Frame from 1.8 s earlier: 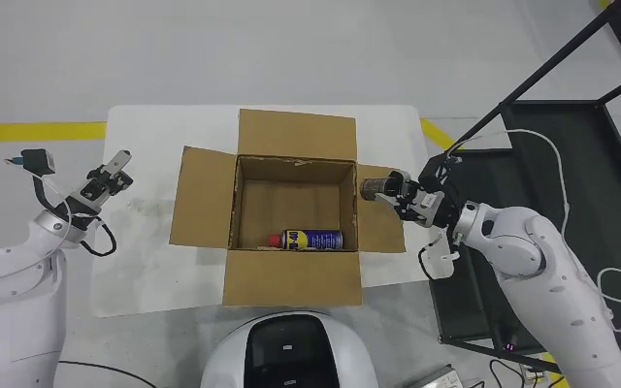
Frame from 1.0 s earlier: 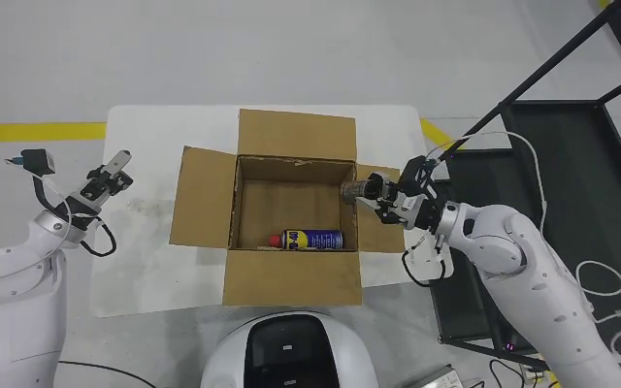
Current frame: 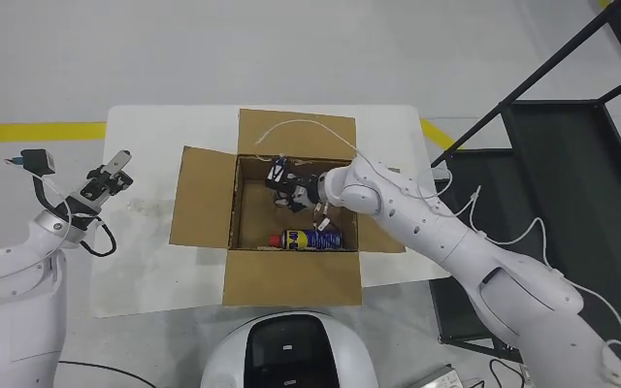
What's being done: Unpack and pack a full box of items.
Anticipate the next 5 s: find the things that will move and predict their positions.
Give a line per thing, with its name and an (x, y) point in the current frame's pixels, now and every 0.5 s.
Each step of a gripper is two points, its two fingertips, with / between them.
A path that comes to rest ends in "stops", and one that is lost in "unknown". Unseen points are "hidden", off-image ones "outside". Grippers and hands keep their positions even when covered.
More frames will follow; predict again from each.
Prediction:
cardboard box: (293, 207) (293, 207) (293, 207) (293, 207) (291, 207) (283, 207) (277, 207) stops
metal cylinder: (282, 199) (282, 206) (296, 214) (307, 215) (305, 219) (296, 218) (290, 217) stops
WD-40 spray can: (307, 240) (307, 240) (307, 240) (307, 240) (305, 240) (298, 239) (291, 239) stops
clear tape strip: (178, 207) (178, 207) (178, 207) (178, 207) (176, 208) (167, 211) (161, 210) stops
robot's left gripper: (127, 167)/(126, 153) (127, 167)/(126, 153) (139, 177)/(142, 162) (180, 196)/(181, 181) (195, 185)/(197, 180) (170, 184)/(170, 183) (150, 184)/(148, 166) (112, 160)/(92, 138) stops
robot's right gripper: (276, 204)/(282, 190) (273, 218)/(282, 194) (260, 225)/(276, 177) (326, 202)/(349, 158) (367, 191)/(396, 158) (375, 182)/(410, 154) (371, 185)/(407, 156) (411, 180)/(453, 169) (413, 180)/(455, 170) (394, 190)/(434, 178) (401, 192)/(425, 186)

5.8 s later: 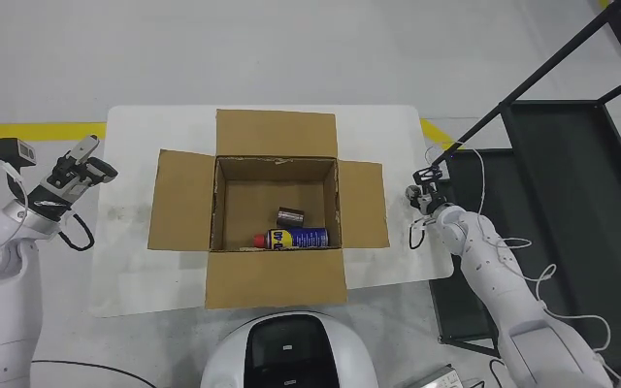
round metal flange: (413, 193) (412, 193) (411, 192) (410, 192) (409, 192) (408, 192) (407, 190) (407, 187) (400, 180) (366, 182) (325, 191)
robot's right gripper: (403, 190)/(419, 185) (409, 188)/(410, 188) (406, 188)/(407, 187) (401, 189)/(421, 182) (395, 192)/(418, 183) (396, 192)/(414, 184) (404, 189)/(406, 188) (404, 186)/(405, 185) (407, 175)/(408, 174) (364, 180)/(365, 179) (318, 198)/(319, 197)

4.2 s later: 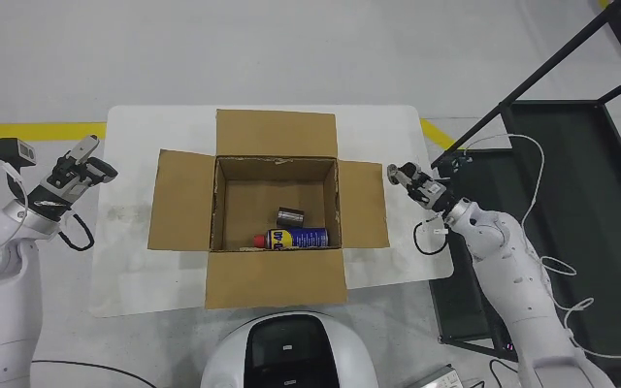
round metal flange: (393, 175) (347, 187) (310, 194) (304, 195) (313, 195) (314, 204) (315, 206) (315, 206) (315, 206) (315, 206) hidden
robot's left gripper: (112, 159)/(92, 137) (112, 159)/(92, 137) (112, 159)/(92, 137) (112, 159)/(92, 137) (118, 165)/(102, 143) (147, 180)/(141, 164) (147, 179)/(142, 162) (171, 181)/(167, 165) (194, 173)/(173, 168) (219, 181)/(200, 179) (220, 181)/(202, 178)
robot's right gripper: (394, 172)/(395, 171) (348, 186)/(349, 185) (309, 195)/(309, 194) (298, 201)/(306, 187) (319, 239)/(332, 186) (360, 222)/(374, 187) (359, 223)/(374, 187) (397, 198)/(400, 200) (382, 216)/(377, 218) (357, 230)/(340, 221) (349, 233)/(334, 223)

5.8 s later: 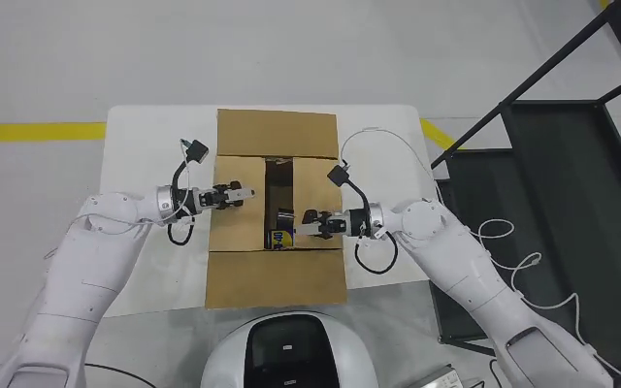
robot's left gripper: (245, 193)/(252, 193) (222, 166)/(223, 160) (198, 141)/(200, 142) (198, 138)/(201, 140) (196, 128)/(210, 133) (213, 136)/(224, 129) (222, 133)/(229, 123) (225, 127)/(227, 120) (233, 137)/(230, 133) (237, 161)/(240, 165) (229, 179)/(233, 180)
robot's right gripper: (297, 231)/(302, 221) (290, 232)/(298, 220) (336, 251)/(335, 254) (338, 257)/(339, 259) (353, 253)/(359, 267) (339, 278)/(347, 293) (331, 290)/(341, 303) (342, 270)/(332, 295) (348, 231)/(326, 262) (336, 207)/(318, 237) (331, 184)/(324, 206)

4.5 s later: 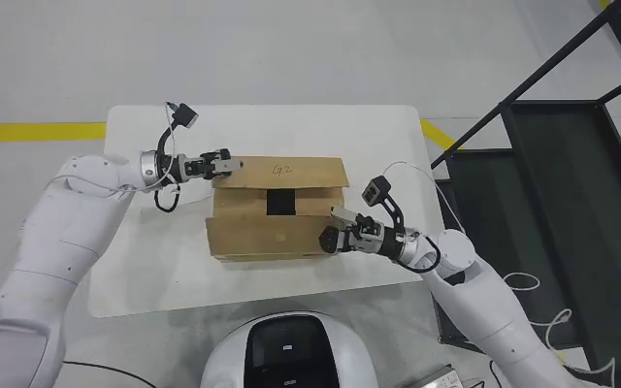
robot's left gripper: (237, 161)/(240, 165) (229, 179)/(233, 180) (222, 183)/(227, 184) (218, 172)/(216, 173) (218, 172)/(216, 173) (202, 170)/(191, 160) (170, 207)/(120, 194) (169, 208)/(118, 194) (161, 223)/(120, 209) (172, 214)/(132, 200) (182, 217)/(155, 197)
robot's right gripper: (336, 207)/(318, 237) (331, 184)/(324, 206) (325, 174)/(329, 199) stops

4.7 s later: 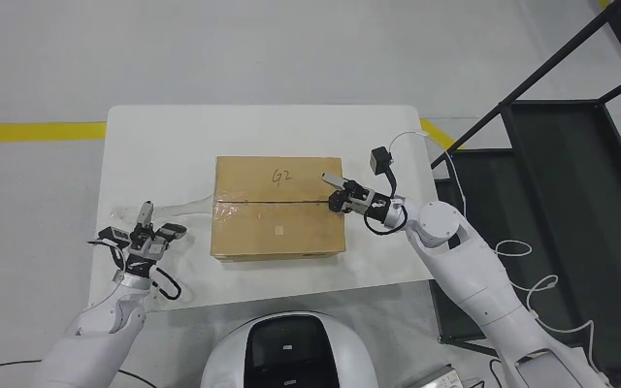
clear tape strip: (161, 210) (161, 209) (160, 203) (169, 190) (198, 184) (224, 186) (232, 188) (239, 190) (248, 193) (261, 198) (268, 200)
robot's left gripper: (179, 220)/(146, 203) (182, 214)/(155, 192) (166, 197)/(161, 193) (174, 175)/(174, 175) (221, 176)/(221, 176) (252, 182)/(252, 181) (265, 189)/(265, 188) (263, 194)/(269, 185) (274, 201)/(284, 197) (273, 191)/(270, 193) (194, 168)/(159, 164)
robot's right gripper: (325, 173)/(329, 198) (325, 173)/(329, 198) (325, 173)/(329, 198) (325, 173)/(329, 198) (325, 173)/(329, 198) (325, 173)/(329, 198) (325, 173)/(329, 198) (327, 170)/(329, 196) (366, 158)/(351, 188) (368, 159)/(353, 188) (352, 166)/(337, 186)

